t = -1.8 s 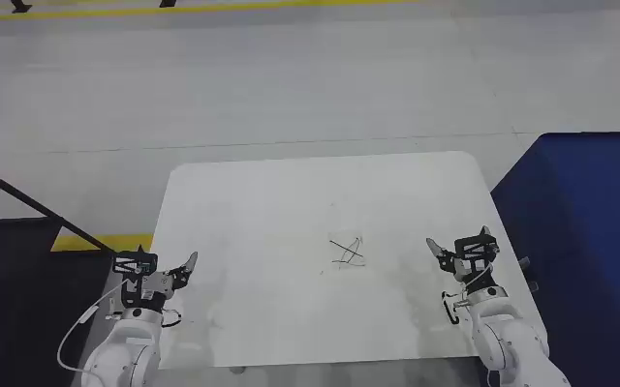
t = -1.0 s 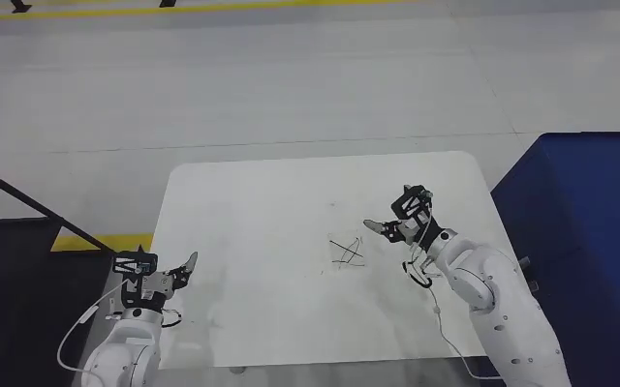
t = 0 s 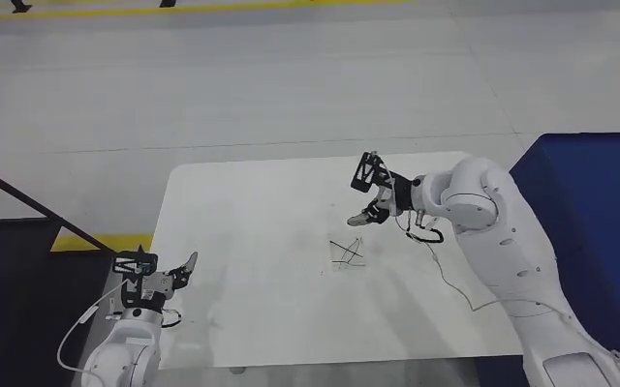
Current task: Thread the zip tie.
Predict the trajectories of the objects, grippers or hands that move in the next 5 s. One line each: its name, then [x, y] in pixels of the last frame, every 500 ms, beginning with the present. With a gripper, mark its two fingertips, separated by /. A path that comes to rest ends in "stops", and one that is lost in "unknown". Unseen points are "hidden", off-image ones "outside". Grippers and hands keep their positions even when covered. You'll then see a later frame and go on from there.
black zip tie: [348, 264] [348, 264] [348, 264] [348, 264] [348, 264] [345, 262] [339, 259] stops
robot's right gripper: [348, 226]/[368, 176] [341, 248]/[357, 196] [335, 269]/[340, 239] [334, 271]/[337, 249] [333, 275]/[336, 253] [330, 269]/[332, 259] [330, 259]/[330, 258] [330, 260]/[330, 260] [326, 269]/[329, 248] [328, 257]/[329, 247] [326, 259]/[327, 251]

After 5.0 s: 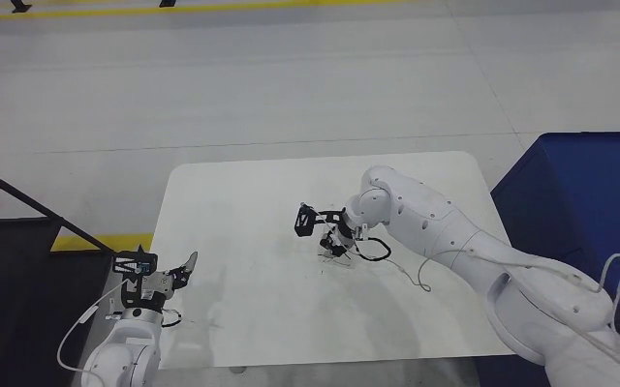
black zip tie: [334, 260] [329, 258] [324, 251] [319, 244] [297, 231] [289, 224] [290, 222] [289, 226] [288, 234] [288, 243] [284, 243]
robot's left gripper: [138, 248]/[200, 254] [138, 248]/[200, 254] [138, 248]/[200, 254] [138, 248]/[200, 254] [155, 251]/[217, 261] [194, 258]/[255, 280] [194, 258]/[254, 279] [251, 257]/[315, 280] [250, 249]/[314, 267] [277, 247]/[300, 253] [282, 253]/[283, 253]
robot's right gripper: [326, 259]/[327, 251] [324, 263]/[325, 255] [323, 251]/[323, 251] [311, 244]/[311, 244] [293, 224]/[293, 224] [288, 215]/[288, 215] [288, 215]/[288, 215] [286, 221]/[286, 221] [285, 227]/[285, 227] [286, 231]/[286, 231] [286, 239]/[286, 238]

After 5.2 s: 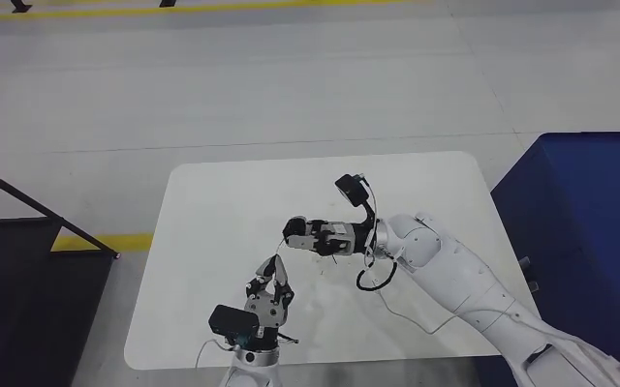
black zip tie: [282, 243] [269, 261] [294, 279] [308, 281] [323, 283] [325, 281] [327, 278] [331, 275] [338, 272] [344, 265] [349, 264]
robot's left gripper: [277, 253]/[277, 253] [255, 272]/[256, 272] [272, 287]/[273, 287] [318, 291]/[318, 291] [316, 283]/[316, 283] [318, 283]/[318, 283] [319, 286]/[319, 286] [310, 300]/[318, 288] [251, 249]/[300, 293] [245, 247]/[291, 297] [247, 254]/[284, 306]
robot's right gripper: [287, 244]/[284, 233] [364, 209]/[325, 222] [360, 213]/[329, 245] [334, 253]/[325, 275] [326, 273]/[322, 280] [322, 281]/[321, 284] [321, 286]/[321, 286] [324, 273]/[324, 273] [338, 267]/[338, 267] [338, 267]/[338, 267] [354, 274]/[353, 274]

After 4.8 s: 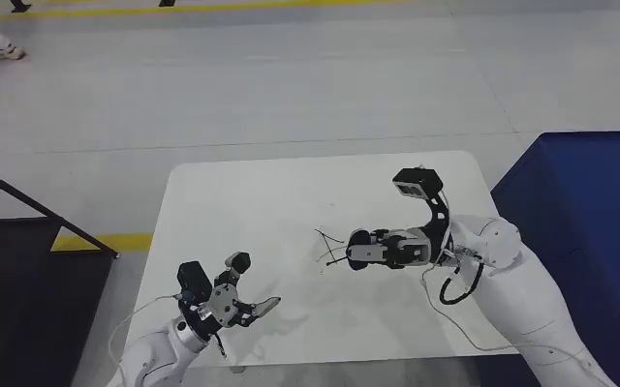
black zip tie: [348, 257] [352, 273] [383, 344] [403, 378] [395, 372] [380, 357] [367, 335] [364, 284] [360, 232] [410, 188] [462, 164]
robot's right gripper: [347, 255]/[346, 255] [352, 270]/[351, 270] [417, 385]/[415, 385] outside/[417, 385] [307, 312]/[306, 311] [345, 329]/[343, 329] [380, 344]/[378, 343] [365, 361]/[363, 360] [367, 299]/[366, 297] [444, 161]/[443, 162] [465, 160]/[465, 160]

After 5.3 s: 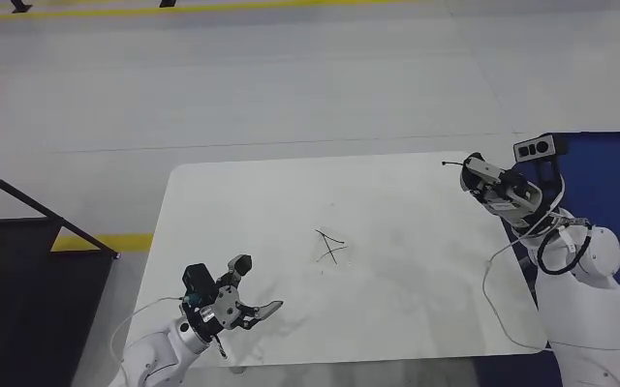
black zip tie: [462, 164] [449, 165] [449, 179] stops
robot's left gripper: [247, 254]/[284, 306] [247, 254]/[284, 306] [247, 254]/[284, 306] [307, 220]/[343, 286] [332, 197]/[362, 258] [351, 200]/[349, 258] [362, 212]/[362, 270] [346, 228]/[346, 246] [338, 233]/[338, 250] [342, 242]/[342, 257] [338, 240]/[338, 253]
robot's right gripper: [465, 160]/[465, 160] [448, 160]/[447, 160] [450, 175]/[450, 175] stops

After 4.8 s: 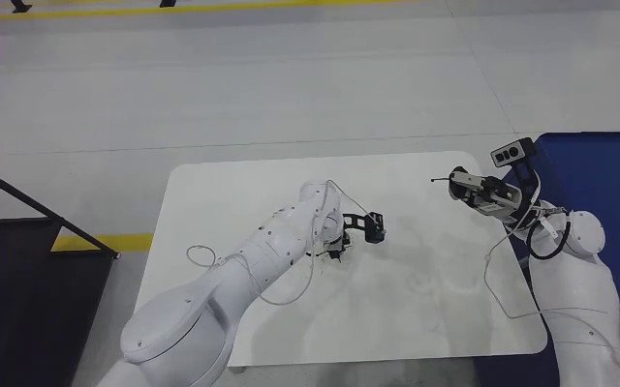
black zip tie: [449, 179] [449, 179] [449, 179] [449, 179] [449, 179] [469, 169] [483, 161] [461, 171] [440, 185] [421, 205] [414, 204]
black zip tie: hidden hidden hidden hidden hidden [393, 227] [389, 230] [362, 192] [344, 161] [354, 159] [343, 148]
black zip tie: [333, 248] [336, 247] hidden hidden hidden [346, 243] stops
black zip tie: [336, 249] hidden hidden hidden hidden [350, 250] stops
robot's left gripper: [341, 244]/[341, 253] [345, 234]/[343, 247] [337, 233]/[336, 243] [336, 238]/[336, 238] [360, 239]/[360, 240] [383, 246]/[383, 247] [390, 231]/[390, 232] [392, 206]/[393, 207] [343, 156]/[343, 157] [363, 159]/[364, 159] [355, 148]/[356, 148]
robot's right gripper: [450, 175]/[450, 175] [450, 175]/[450, 175] [450, 175]/[450, 175] [450, 175]/[450, 175] [450, 175]/[450, 175] [458, 168]/[457, 168] [485, 156]/[485, 156] [471, 158]/[470, 158] [448, 175]/[448, 175] [425, 201]/[425, 201] [410, 204]/[410, 204]

